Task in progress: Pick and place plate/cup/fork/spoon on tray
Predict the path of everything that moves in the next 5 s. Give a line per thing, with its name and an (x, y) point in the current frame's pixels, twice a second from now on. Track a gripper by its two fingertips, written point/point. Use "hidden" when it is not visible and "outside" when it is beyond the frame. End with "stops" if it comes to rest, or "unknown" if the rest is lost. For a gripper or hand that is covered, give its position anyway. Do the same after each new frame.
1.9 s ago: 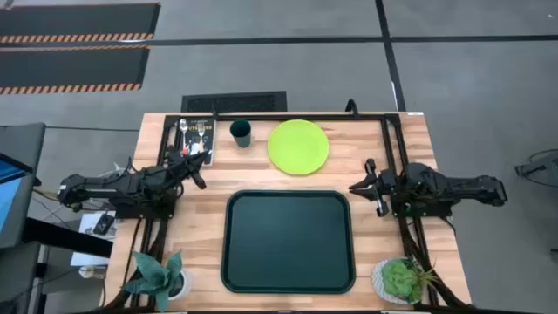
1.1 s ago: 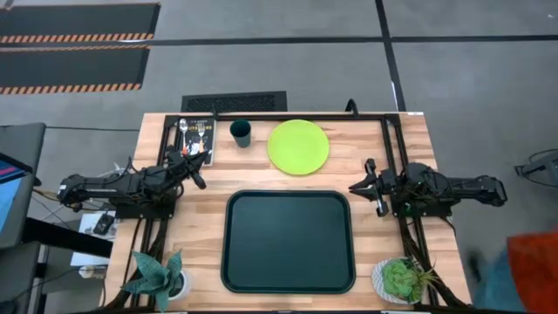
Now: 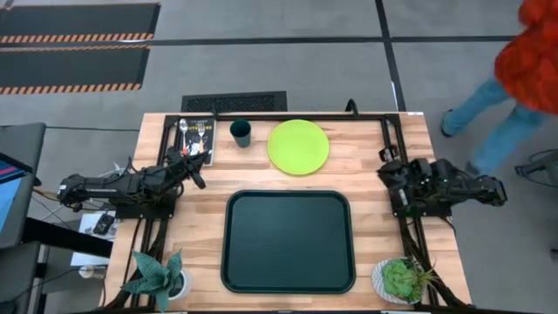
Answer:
lime green plate: (298, 147) (298, 147) (298, 147) (298, 147) (298, 147) (298, 147) (298, 147) (298, 147) (289, 151) (282, 152) (280, 184)
robot's left gripper: (208, 153)/(208, 153) (206, 150)/(206, 150) (205, 149)/(205, 149) (200, 142)/(203, 148) (189, 131)/(195, 138) (200, 137)/(208, 143) (184, 131)/(191, 135) (183, 130)/(190, 133) stops
robot's right gripper: (382, 174)/(380, 169) (387, 172)/(385, 168) (378, 152)/(376, 149) (346, 134)/(348, 123) (332, 108)/(343, 104) (315, 139)/(326, 137) (327, 153)/(338, 153) (319, 152)/(328, 154) (314, 153)/(317, 154) (307, 149)/(307, 149) (306, 168)/(306, 168)

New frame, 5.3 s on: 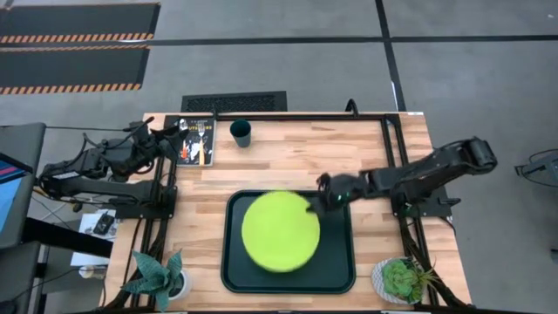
lime green plate: (281, 231) (275, 238) (269, 244) (262, 250) stops
robot's right gripper: (305, 210)/(305, 210) (288, 227)/(288, 227) (282, 230)/(282, 229) (282, 231)/(287, 228) (283, 233)/(289, 228) (276, 183)/(283, 179) (257, 124)/(266, 121) (245, 122)/(254, 119) (243, 129)/(251, 126) (251, 130)/(251, 130) (250, 132)/(250, 132)

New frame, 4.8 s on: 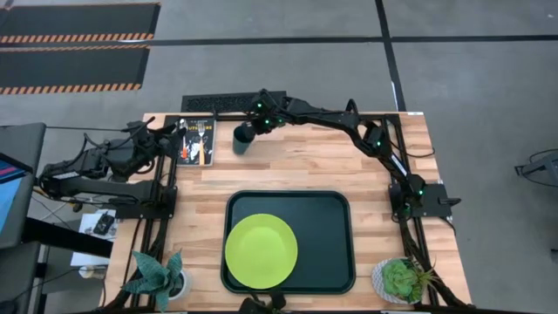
dark teal cup: (243, 140) (244, 145) (255, 154) (269, 193) (271, 199) stops
robot's left gripper: (176, 125)/(186, 128) (176, 125)/(186, 128) (176, 125)/(186, 128) (176, 125)/(186, 128) (176, 125)/(186, 128) (176, 125)/(186, 128) (176, 125)/(186, 128) (179, 127)/(188, 130) (188, 130)/(201, 133) (192, 128)/(207, 131) (197, 138)/(210, 142)
robot's right gripper: (250, 131)/(251, 131) (251, 136)/(251, 136) (261, 144)/(261, 144) (275, 181)/(275, 181) (276, 187)/(276, 187) (276, 190)/(276, 190) (276, 191)/(277, 190) (274, 189)/(277, 186) (278, 181)/(282, 176) (296, 163)/(301, 158) (297, 165)/(302, 159)

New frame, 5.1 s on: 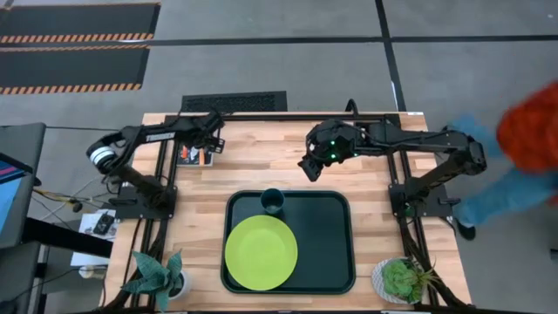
fork with peach handle: (201, 144) (201, 144) (206, 143) (212, 132) (228, 122) (237, 129) (239, 134) (241, 136) (244, 138) (249, 140) (250, 140)
robot's left gripper: (196, 140)/(210, 144) (200, 145)/(209, 146) (205, 147)/(207, 147) (210, 135)/(212, 135) (229, 126)/(230, 126) (237, 136)/(238, 137) (237, 139)/(239, 140) (239, 142)/(241, 143) (242, 142)/(243, 143) (248, 143)/(249, 145) (247, 143)/(249, 144)
robot's right gripper: (297, 165)/(302, 160) (298, 172)/(303, 165) (299, 180)/(303, 173) (298, 165)/(304, 158) (279, 133)/(285, 129) (251, 134)/(256, 129) (246, 130)/(254, 121) (247, 125)/(255, 117) (247, 123)/(255, 115) (251, 124)/(258, 116) (254, 120)/(256, 119)

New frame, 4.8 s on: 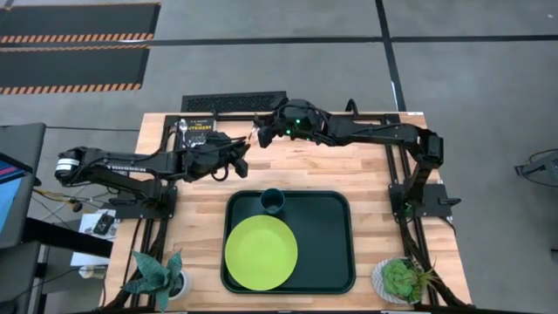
fork with peach handle: (249, 140) (250, 141) (294, 162) (309, 206) (306, 242) (309, 245) (311, 247) stops
robot's left gripper: (247, 143)/(249, 144) (248, 145)/(250, 147) (246, 148)/(253, 157) (237, 144)/(244, 153) (236, 144)/(243, 153) (235, 144)/(243, 152) (233, 143)/(241, 151) (230, 142)/(239, 149) (229, 141)/(238, 148) (224, 140)/(234, 148) (196, 133)/(208, 136)
robot's right gripper: (254, 120)/(258, 116) (254, 121)/(255, 121) (299, 106)/(299, 106) (310, 194)/(310, 194) (307, 222)/(307, 222) (308, 225)/(308, 225) (308, 225)/(309, 224) (308, 225)/(312, 221) (313, 224)/(316, 220) (316, 224)/(320, 220) (309, 219)/(312, 214)

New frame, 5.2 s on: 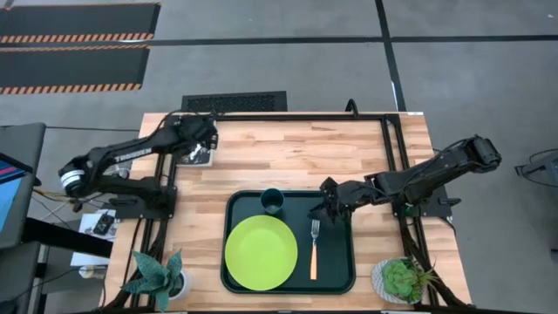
spoon with red-orange handle: hidden (184, 139) (184, 139) (190, 136) (196, 134) (203, 131) (227, 139) (242, 148) (246, 157) stops
robot's left gripper: (190, 132)/(202, 134) (181, 146)/(192, 144) (184, 145)/(189, 143) (187, 145)/(188, 145) (195, 140)/(195, 140) (206, 135)/(206, 135) (232, 141)/(232, 141) (243, 155)/(243, 155) (245, 163)/(246, 163) stops
robot's right gripper: (307, 217)/(310, 212) (307, 220)/(310, 214) (308, 222)/(310, 216) (308, 222)/(310, 216) (306, 217)/(309, 211) (300, 203)/(303, 198) (293, 167)/(297, 164) (278, 157)/(282, 154) (258, 148)/(264, 144) (248, 148)/(256, 143) (249, 145)/(254, 143)

